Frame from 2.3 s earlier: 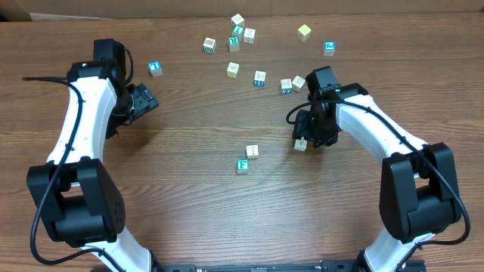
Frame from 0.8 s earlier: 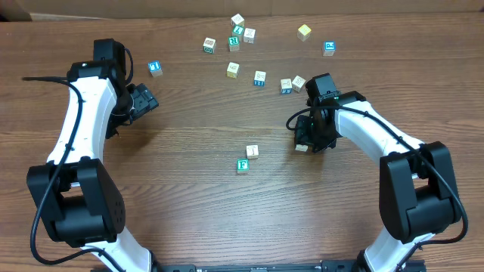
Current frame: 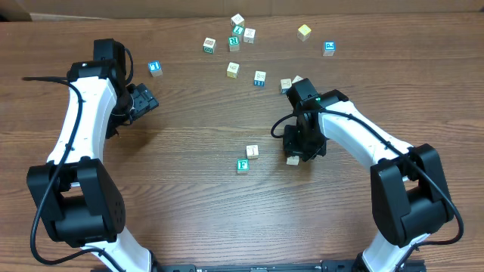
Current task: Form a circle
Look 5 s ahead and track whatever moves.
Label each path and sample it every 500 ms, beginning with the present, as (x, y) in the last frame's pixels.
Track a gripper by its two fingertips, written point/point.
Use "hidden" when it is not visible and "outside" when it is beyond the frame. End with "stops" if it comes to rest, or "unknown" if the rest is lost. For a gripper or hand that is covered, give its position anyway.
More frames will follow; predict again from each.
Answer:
robot's right gripper: (291, 154)/(297, 155) (290, 160)/(296, 160) (286, 160)/(301, 162) (275, 146)/(309, 150) (290, 142)/(301, 143) (297, 143)/(297, 143) (295, 141)/(309, 142) (286, 158)/(301, 159) (286, 163)/(303, 164) (288, 162)/(298, 162) (285, 160)/(294, 160)

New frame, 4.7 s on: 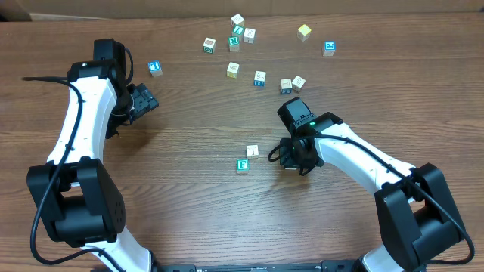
cream letter block: (291, 163) hidden hidden hidden hidden (277, 179) (271, 173) (267, 168) hidden hidden hidden
robot's right gripper: (288, 162)/(298, 162) (280, 162)/(288, 162) (270, 168)/(278, 166) (267, 170)/(276, 168) (269, 173)/(278, 170) (276, 176)/(284, 175) (268, 170)/(276, 170) (265, 166)/(273, 166) (262, 167)/(275, 166) (264, 171)/(275, 170) (265, 170)/(273, 170)

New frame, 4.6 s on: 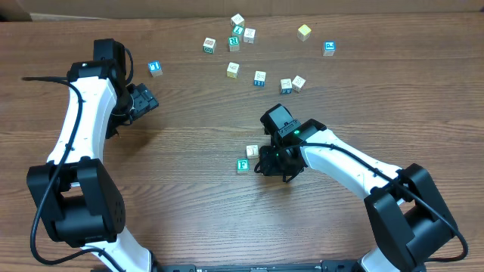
robot's right gripper: (265, 171)/(274, 170) (265, 170)/(272, 170) (263, 169)/(271, 168) (262, 167)/(270, 167) (262, 167)/(270, 167) (260, 168)/(272, 166) (261, 167)/(271, 166) (260, 167)/(273, 166) (260, 167)/(272, 166) (263, 166)/(271, 166) (257, 160)/(272, 160)

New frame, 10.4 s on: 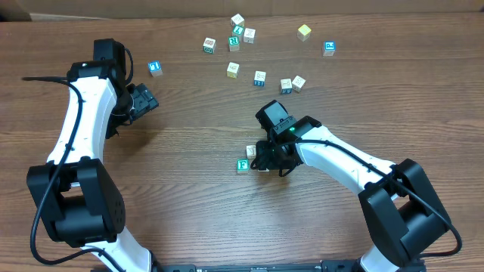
robot's right gripper: (259, 164)/(274, 162) (256, 148)/(272, 147) (276, 155)/(276, 155) (280, 158)/(280, 158) (278, 160)/(278, 160) (273, 161)/(273, 161) (274, 164)/(275, 164) (269, 158)/(277, 159) (256, 164)/(273, 163) stops

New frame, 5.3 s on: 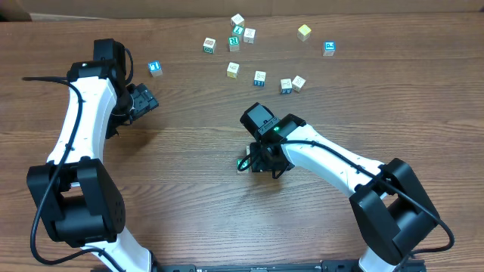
robot's right gripper: (258, 166)/(275, 164) (259, 166)/(274, 165) (258, 166)/(276, 165) (259, 166)/(276, 165) (260, 166)/(278, 165) (258, 161)/(278, 159) (268, 126)/(304, 129) (268, 126)/(304, 128) (268, 126)/(304, 128) (268, 125)/(304, 128) (262, 80)/(269, 80)

